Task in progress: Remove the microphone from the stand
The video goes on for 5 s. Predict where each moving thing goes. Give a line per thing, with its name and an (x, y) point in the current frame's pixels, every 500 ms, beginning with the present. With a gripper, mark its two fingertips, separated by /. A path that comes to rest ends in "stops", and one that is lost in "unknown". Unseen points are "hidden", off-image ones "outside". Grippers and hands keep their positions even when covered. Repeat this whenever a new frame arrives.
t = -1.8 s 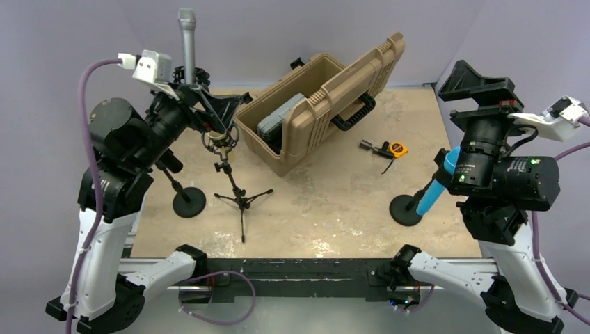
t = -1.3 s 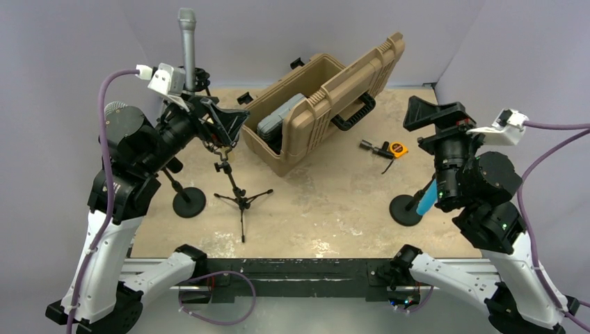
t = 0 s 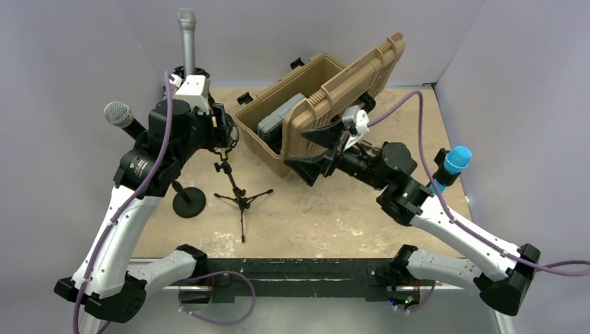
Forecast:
cream microphone: (219, 136) (219, 135) (219, 134) (196, 113) (188, 113) (225, 147) (261, 185) (269, 188) (271, 192) (290, 207) (309, 210)
robot's left gripper: (208, 125)/(230, 127) (217, 126)/(233, 129) (216, 123)/(232, 127) (187, 97)/(206, 99) (145, 94)/(165, 99) (223, 139)/(233, 152) (254, 160)/(260, 170) (258, 162)/(263, 172) (232, 148)/(252, 168) (202, 138)/(231, 152) (206, 139)/(235, 151)
robot's right gripper: (284, 160)/(300, 134) (259, 174)/(273, 148) (255, 171)/(272, 148) (256, 169)/(274, 147) (255, 166)/(273, 145) (272, 172)/(288, 138) (261, 204)/(263, 168) (258, 193)/(259, 181) (262, 196)/(264, 186) (281, 202)/(287, 198) (298, 201)/(305, 202)

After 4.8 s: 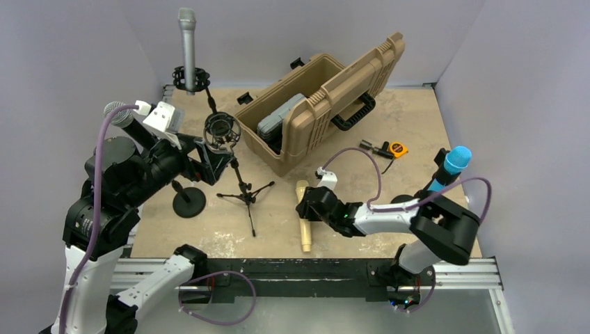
cream microphone: (304, 215) (316, 201) (319, 185) (314, 180) (316, 182) (319, 183) stops
black tripod stand with shock mount: (238, 174) (238, 174) (238, 174) (238, 174) (238, 174) (238, 174) (239, 173) (240, 172) (242, 180) (244, 189) (245, 191)
robot's left gripper: (204, 138)/(233, 152) (207, 140)/(235, 153) (207, 140)/(234, 152) (203, 140)/(231, 152) (201, 142)/(230, 153) (198, 167)/(225, 169) (228, 169)/(248, 171) (240, 162)/(250, 165) (249, 176)/(251, 177) (245, 188)/(258, 195) (227, 186)/(247, 198)
robot's right gripper: (299, 207)/(306, 208) (313, 193)/(320, 195) (322, 173)/(328, 176) (307, 158)/(324, 167) (304, 174)/(322, 174) (281, 200)/(291, 187) (283, 199)/(291, 185) (282, 199)/(291, 185) (286, 201)/(293, 186) (277, 212)/(282, 199) (271, 209)/(273, 205)

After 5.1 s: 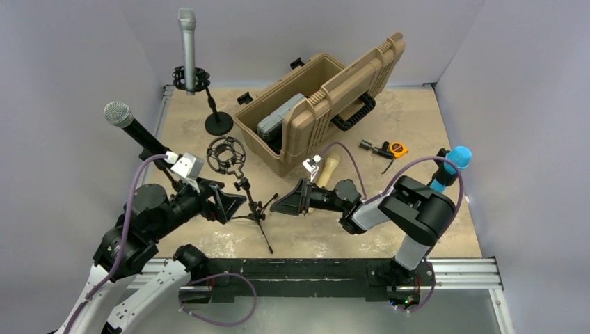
black tripod stand with shock mount: (245, 191) (245, 191) (245, 191) (245, 191) (246, 189) (247, 187) (246, 185) (237, 184) stops
robot's left gripper: (226, 184)/(245, 196) (230, 183)/(246, 190) (230, 183)/(244, 189) (231, 184)/(244, 189) (235, 181)/(248, 186) (237, 180)/(250, 184) (239, 178)/(253, 182) (238, 175)/(252, 178) (238, 177)/(255, 182) (221, 181)/(241, 187) (241, 173)/(248, 176)
robot's right gripper: (270, 207)/(272, 205) (263, 200)/(264, 201) (255, 200)/(258, 203) (256, 203)/(257, 204) (257, 202)/(258, 202) (261, 196)/(263, 195) (257, 198)/(260, 195) (249, 195)/(253, 192) (251, 201)/(254, 199) (249, 201)/(257, 190) (260, 205)/(265, 195)

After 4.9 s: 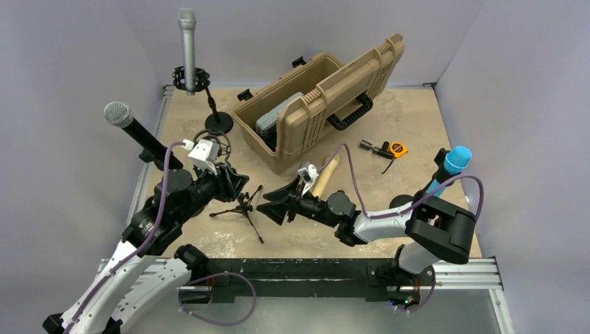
black tripod stand with shock mount: (233, 185) (252, 188) (263, 187) (264, 189) (264, 189) (263, 188) (263, 180) (262, 173) (260, 173) (262, 178) (261, 178)
robot's left gripper: (238, 173)/(248, 176) (263, 176)/(267, 180) (267, 174)/(278, 189) (257, 180)/(271, 195) (253, 177)/(268, 191) (252, 176)/(267, 189) (260, 174)/(271, 181) (256, 171)/(268, 177) (235, 161)/(258, 170) (253, 159)/(265, 164) (256, 167)/(264, 170)
robot's right gripper: (257, 206)/(263, 196) (274, 201)/(278, 190) (277, 213)/(280, 203) (272, 204)/(274, 198) (272, 204)/(274, 200) (270, 205)/(271, 203) (271, 188)/(273, 186) (265, 188)/(269, 185) (259, 191)/(264, 188) (262, 202)/(270, 189) (266, 205)/(272, 198)

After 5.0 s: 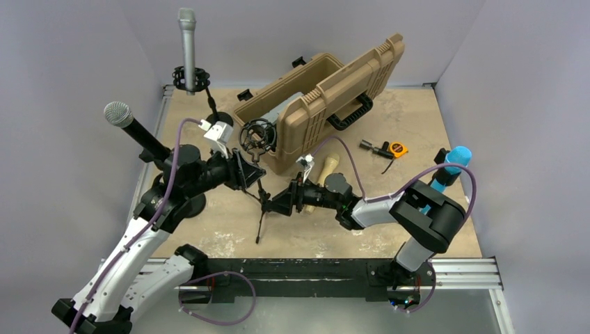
black tripod stand with shock mount: (261, 178) (260, 178) (260, 177) (259, 175) (258, 172) (257, 170) (252, 175) (246, 175) stops
robot's left gripper: (256, 167)/(264, 170) (253, 167)/(261, 170) (253, 167)/(261, 170) (250, 167)/(260, 170) (245, 167)/(257, 171) (240, 156)/(259, 160) (251, 160)/(258, 162) (242, 157)/(250, 158) stops
robot's right gripper: (266, 206)/(272, 199) (263, 196)/(267, 193) (265, 194)/(266, 193) (261, 192)/(263, 191) (260, 188)/(263, 186) (257, 189)/(261, 187) (256, 193)/(259, 190) (248, 198)/(261, 186) (248, 200)/(256, 194) (250, 189)/(255, 186) (249, 190)/(257, 186)

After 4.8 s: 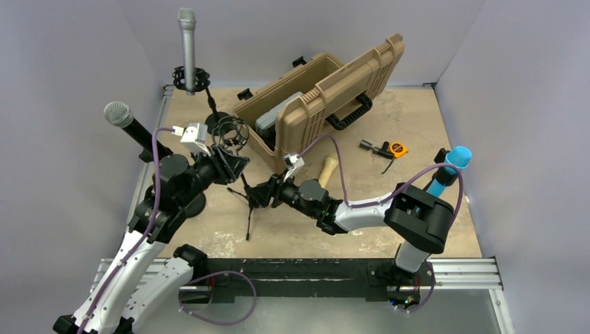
black tripod stand with shock mount: (245, 175) (245, 175) (243, 176) (244, 177) (245, 178) (245, 178) (246, 182) (248, 188) (248, 188) (247, 186) (242, 176)
robot's left gripper: (241, 158)/(248, 158) (241, 158)/(248, 159) (240, 158)/(247, 158) (241, 160)/(248, 160) (235, 172)/(255, 174) (226, 156)/(246, 158) (233, 161)/(244, 162) (231, 173)/(250, 174) (233, 188)/(251, 188) (241, 185)/(252, 184) (235, 171)/(244, 170)
robot's right gripper: (249, 190)/(257, 186) (248, 194)/(254, 190) (247, 194)/(251, 192) (251, 194)/(257, 190) (264, 190)/(281, 180) (265, 187)/(279, 178) (266, 187)/(279, 178) (266, 188)/(279, 179) (276, 184)/(288, 176) (283, 183)/(296, 175) (289, 181)/(301, 173)

